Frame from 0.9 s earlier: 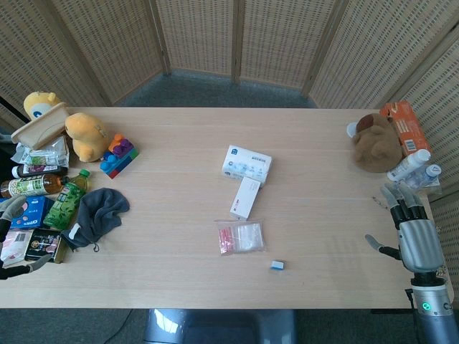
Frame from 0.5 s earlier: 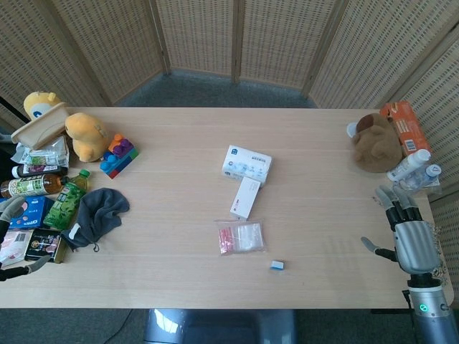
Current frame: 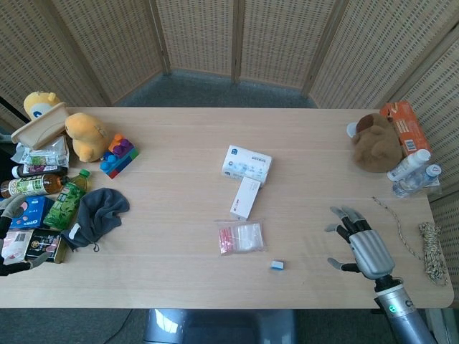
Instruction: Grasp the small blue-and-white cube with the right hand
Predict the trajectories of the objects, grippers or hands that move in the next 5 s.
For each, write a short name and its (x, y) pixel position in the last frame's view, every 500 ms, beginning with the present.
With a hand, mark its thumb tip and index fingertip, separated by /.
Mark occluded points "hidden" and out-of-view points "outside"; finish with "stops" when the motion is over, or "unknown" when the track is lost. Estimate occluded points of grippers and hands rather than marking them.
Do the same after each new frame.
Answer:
left robot hand: (49, 253)/(24, 203) (52, 249)/(29, 195) stops
right robot hand: (328, 259)/(326, 230) (312, 262)/(310, 248) (294, 268)/(288, 254) (281, 269)/(274, 254) (277, 269)/(270, 252) (277, 270)/(270, 252) (279, 269)/(274, 250) (278, 272)/(271, 252) (277, 272)/(271, 255) (279, 269)/(276, 261) (277, 266)/(274, 257)

